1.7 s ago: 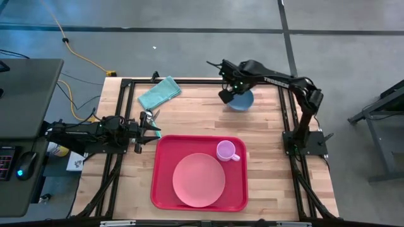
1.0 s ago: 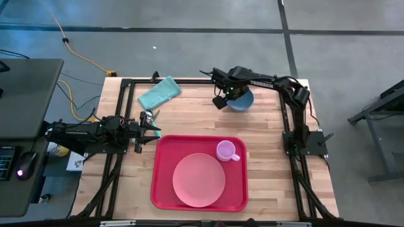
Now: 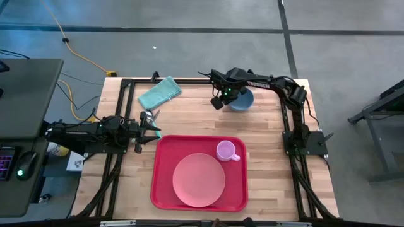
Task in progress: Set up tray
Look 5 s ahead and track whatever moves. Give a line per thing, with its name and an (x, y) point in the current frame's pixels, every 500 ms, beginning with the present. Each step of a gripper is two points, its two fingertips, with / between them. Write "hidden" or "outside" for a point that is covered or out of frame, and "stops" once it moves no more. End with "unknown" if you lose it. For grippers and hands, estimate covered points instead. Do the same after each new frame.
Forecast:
blue bowl: (240, 99) (238, 97) (237, 95) (229, 84) (213, 105) (201, 135) (200, 162) (199, 166) (199, 170) (198, 173) (197, 174)
robot's right gripper: (226, 103)/(227, 103) (227, 103)/(227, 103) (228, 101)/(228, 101) (218, 90)/(218, 90) (206, 113)/(206, 113) (196, 144)/(196, 144) (201, 184)/(201, 184) (197, 182)/(197, 182) (194, 185)/(194, 185) (195, 182)/(195, 182) (192, 186)/(192, 186)

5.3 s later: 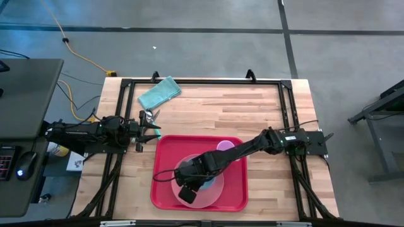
robot's left gripper: (161, 128)/(160, 136) (161, 128)/(160, 136) (161, 128)/(160, 136) (161, 128)/(160, 136) (151, 112)/(152, 122) (144, 98)/(146, 107) (140, 96)/(141, 106) (148, 94)/(149, 103) (154, 87)/(155, 95) (152, 81)/(154, 86) (149, 86)/(151, 90)
robot's right gripper: (190, 187)/(191, 187) (188, 188)/(191, 183) (176, 174)/(181, 166) (180, 143)/(186, 136) (186, 117)/(192, 109) (217, 94)/(225, 86) (253, 104)/(261, 100) (262, 113)/(268, 111) (259, 112)/(266, 110) (257, 114)/(263, 111) (256, 114)/(262, 111)

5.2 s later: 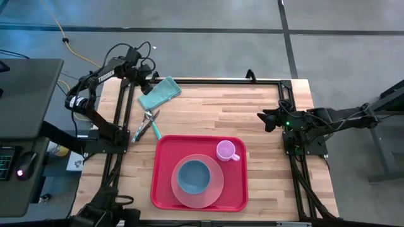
teal folded cloth: (159, 93) (159, 93) (159, 93) (159, 93) (161, 93) (167, 97) (171, 102) stops
robot's left gripper: (148, 85)/(151, 89) (147, 86)/(150, 90) (152, 89)/(154, 92) (153, 93)/(155, 96) (156, 93)/(156, 93) (163, 92)/(163, 92) (167, 97)/(168, 98) (166, 88)/(167, 93) (168, 93)/(167, 100) (167, 98)/(166, 104) (168, 102)/(168, 102)

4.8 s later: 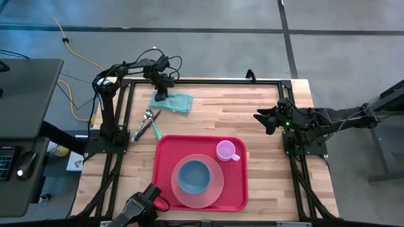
teal folded cloth: (171, 102) (174, 102) (171, 84) (162, 73) (154, 81) (160, 106) (158, 131) (158, 145) (162, 157) (165, 168) (164, 173)
robot's left gripper: (168, 101)/(168, 102) (171, 94)/(171, 95) (172, 78)/(172, 79) (159, 65)/(159, 66) (145, 73)/(145, 73) (156, 104)/(156, 104) (152, 129)/(153, 129) (154, 143)/(154, 144) (161, 156)/(161, 157) (161, 170)/(161, 171) (166, 176)/(167, 176)
robot's right gripper: (253, 115)/(257, 111) (253, 115)/(256, 111) (253, 115)/(256, 111) (252, 116)/(256, 111) (252, 117)/(256, 112) (252, 118)/(256, 113) (252, 120)/(255, 114) (252, 120)/(255, 115) (251, 123)/(252, 118) (251, 130)/(252, 123) (252, 131)/(252, 124)

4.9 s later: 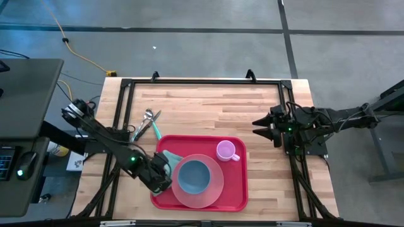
robot's left gripper: (166, 176)/(167, 176) (163, 177)/(165, 179) (162, 171)/(163, 174) (161, 179)/(162, 181) (161, 171)/(165, 179) (156, 170)/(163, 181) (152, 163)/(160, 175) (159, 137)/(168, 150) (158, 128)/(166, 143) (149, 116)/(157, 131) (144, 109)/(151, 125)
robot's right gripper: (251, 131)/(252, 124) (252, 132)/(252, 125) (251, 132)/(252, 125) (251, 131)/(252, 125) (251, 132)/(252, 125) (251, 132)/(252, 125) (252, 132)/(253, 125) (246, 136)/(247, 130) (240, 147)/(243, 139) (235, 166)/(241, 158) (227, 184)/(234, 178)

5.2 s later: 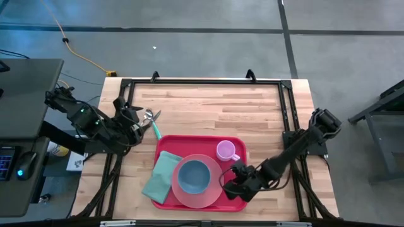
blue bowl: (194, 177) (194, 177) (194, 177) (194, 177) (194, 177) (194, 178) (197, 180) (203, 180) (206, 178) (209, 178) (210, 178)
pink plate: (198, 181) (198, 181) (198, 181) (198, 181) (197, 181) (197, 182) (199, 184) (205, 183) (210, 180) stops
robot's right gripper: (225, 187)/(232, 182) (219, 187)/(226, 182) (219, 184)/(227, 179) (217, 181)/(223, 177) (218, 180)/(221, 178) (220, 178)/(221, 178) (223, 177)/(223, 177) (225, 175)/(225, 175) (232, 167)/(232, 167) stops

